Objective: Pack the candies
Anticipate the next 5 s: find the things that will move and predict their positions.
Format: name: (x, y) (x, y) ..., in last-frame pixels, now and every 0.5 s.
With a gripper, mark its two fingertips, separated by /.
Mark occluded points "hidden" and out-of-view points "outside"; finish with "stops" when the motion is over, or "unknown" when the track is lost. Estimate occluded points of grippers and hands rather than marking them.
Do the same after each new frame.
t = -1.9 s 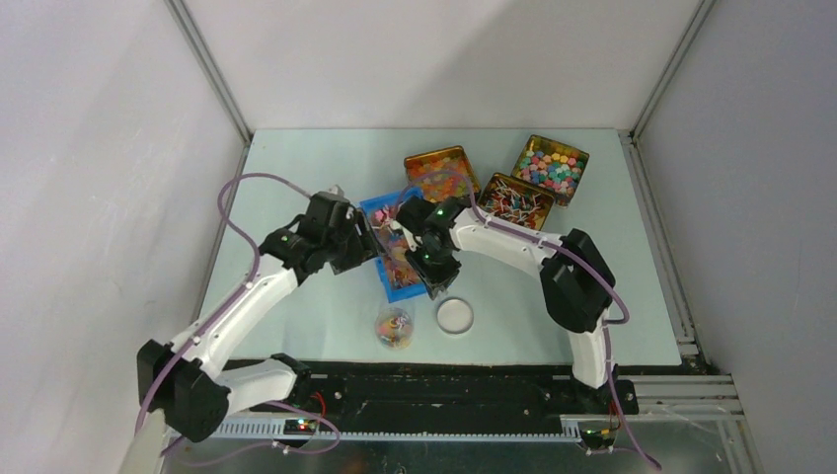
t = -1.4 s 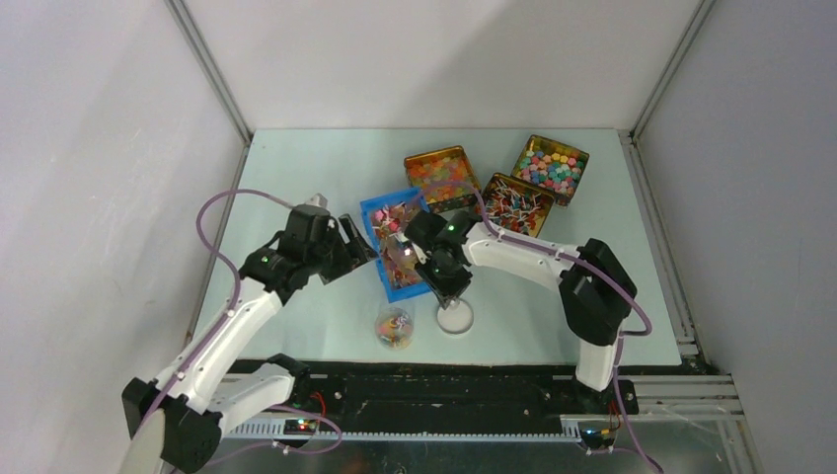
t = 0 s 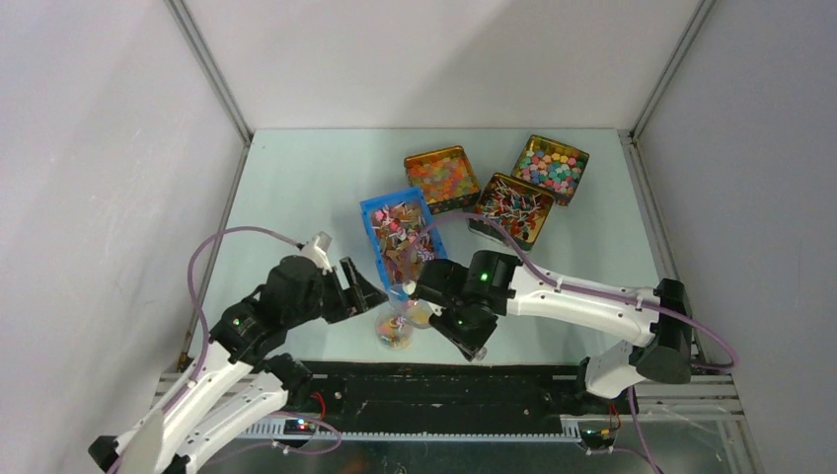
robot's left gripper: (364, 304)/(386, 296) (376, 326)/(392, 318) (379, 327)/(390, 322) (382, 330)/(391, 326) (384, 336)/(392, 332) stops
robot's right gripper: (470, 355)/(476, 347) (470, 371)/(476, 363) (472, 372)/(478, 364) (472, 371)/(478, 362) (471, 371)/(477, 362) (464, 365)/(470, 357) (462, 362)/(468, 353) stops

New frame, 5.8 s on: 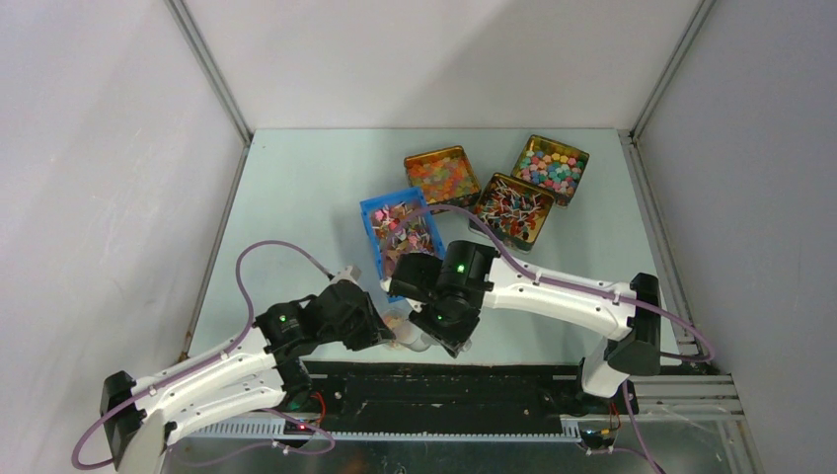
blue candy bin: (404, 244) (404, 244) (404, 244) (404, 244) (404, 244) (406, 244) (413, 244) (417, 245) stops
clear plastic scoop: (428, 336) (438, 320) (448, 303) (459, 286) (454, 278) (446, 273) (445, 271) (453, 275) (450, 274) (442, 271) (436, 269)
robot's left gripper: (386, 338)/(393, 335) (384, 336)/(397, 331) (389, 308)/(402, 295) (369, 271)/(381, 255) (358, 264)/(373, 254) (380, 269)/(387, 266) (394, 270)/(400, 268) stops
robot's right gripper: (455, 351)/(461, 342) (455, 348)/(461, 339) (464, 334)/(471, 326) (481, 310)/(488, 304) (477, 302)/(485, 296) (465, 290)/(473, 285) (465, 292)/(472, 286) (474, 291)/(481, 285) (472, 296)/(480, 289) (462, 286)/(469, 280) (457, 288)/(465, 282)

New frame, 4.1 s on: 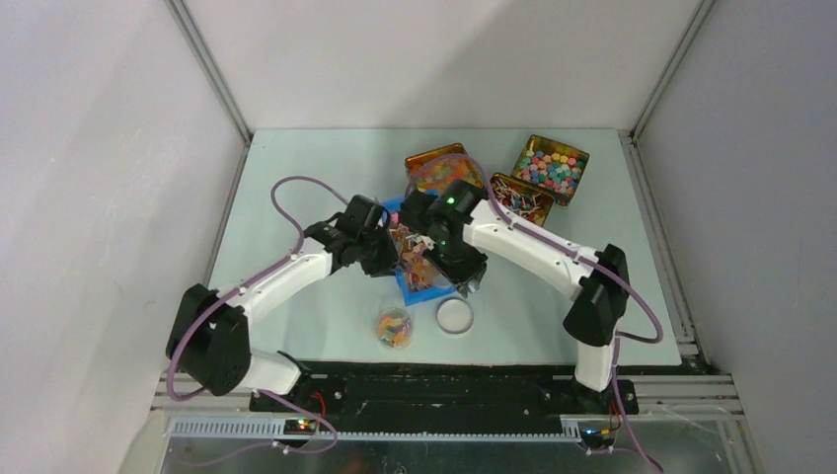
clear plastic scoop: (447, 274) (440, 270) (434, 268) (429, 265) (434, 262) (439, 259) (441, 273) (442, 285) (442, 304) (441, 325) (440, 335)
robot's left gripper: (399, 271)/(404, 269) (400, 271)/(405, 269) (400, 271)/(405, 269) (400, 271)/(405, 269) (398, 274)/(416, 266) (382, 260)/(407, 246) (361, 272)/(388, 262) (387, 297)/(405, 284) (390, 306)/(404, 293) (389, 332)/(404, 320) (387, 338)/(403, 326)
robot's right gripper: (468, 292)/(475, 285) (461, 286)/(469, 280) (458, 292)/(465, 286) (449, 290)/(456, 285) (452, 290)/(459, 285) (462, 289)/(470, 284) (468, 304)/(475, 298) (469, 315)/(476, 309) (469, 339)/(475, 332) (470, 358)/(476, 350) (471, 366)/(477, 357)

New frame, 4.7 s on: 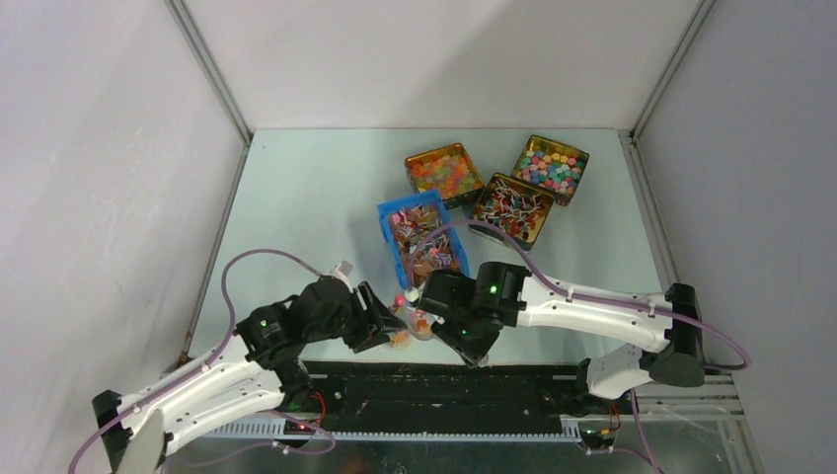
robot's left gripper: (389, 337)/(405, 324) (384, 343)/(400, 331) (384, 346)/(401, 334) (387, 349)/(403, 338) stops

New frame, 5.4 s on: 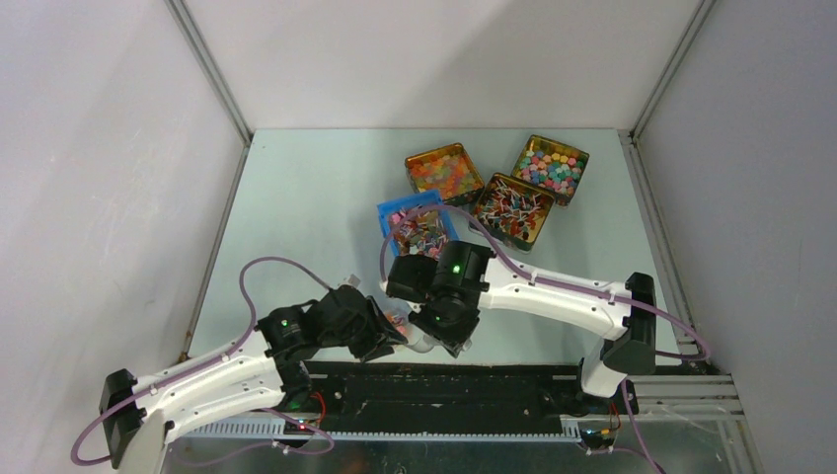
clear plastic scoop: (428, 335) (435, 328) (459, 303) (492, 285) (504, 282) (506, 279) (513, 280) (513, 287) (513, 295) stops
robot's left gripper: (393, 349)/(405, 340) (392, 343)/(408, 331) (389, 315)/(407, 296) (369, 271)/(390, 251) (341, 257)/(375, 245) (346, 252)/(379, 241) (348, 226)/(378, 216) (349, 212)/(375, 202) (351, 213)/(374, 204) (349, 213)/(372, 204) (352, 222)/(376, 213)
robot's right gripper: (456, 350)/(462, 342) (458, 343)/(464, 335) (474, 326)/(481, 319) (505, 309)/(514, 304) (513, 306)/(522, 302) (521, 304)/(530, 301) (523, 305)/(532, 302) (514, 296)/(523, 293) (515, 303)/(524, 300) (506, 311)/(533, 303) (496, 314)/(527, 302)

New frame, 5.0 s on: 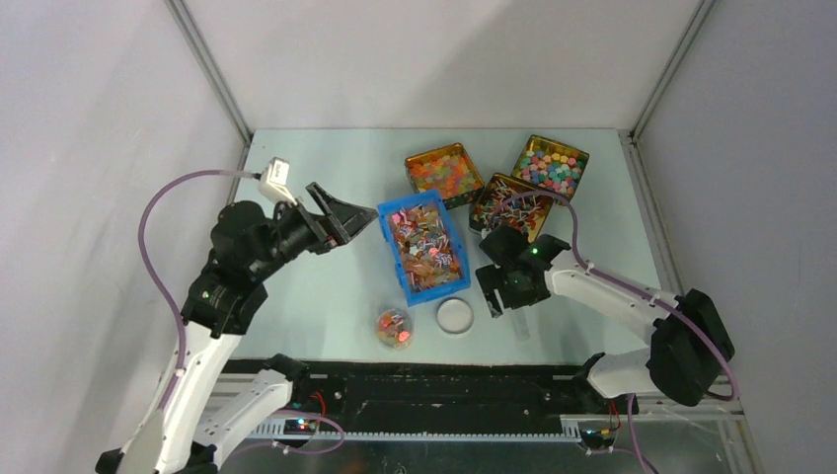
round white jar lid: (454, 316) (454, 316) (454, 316) (455, 316) (456, 316) (459, 316) (462, 310) (464, 284) (468, 269) (466, 264) (463, 258)
robot's left gripper: (352, 220)/(375, 211) (351, 268)/(378, 256) (337, 261)/(366, 250) (336, 258)/(365, 248) (326, 232)/(354, 224) (312, 216)/(339, 209) (321, 224)/(352, 227) (353, 250)/(379, 259) (406, 266)/(426, 294) (427, 245)/(446, 288) (440, 232)/(461, 277)
robot's right gripper: (496, 313)/(527, 302) (466, 327)/(492, 308) (443, 339)/(455, 324) (442, 335)/(448, 326) (446, 331)/(448, 328) (448, 330)/(448, 330) (451, 320)/(451, 320) (454, 290)/(454, 290) (463, 270)/(463, 270) (465, 262)/(465, 262) (464, 254)/(464, 254)

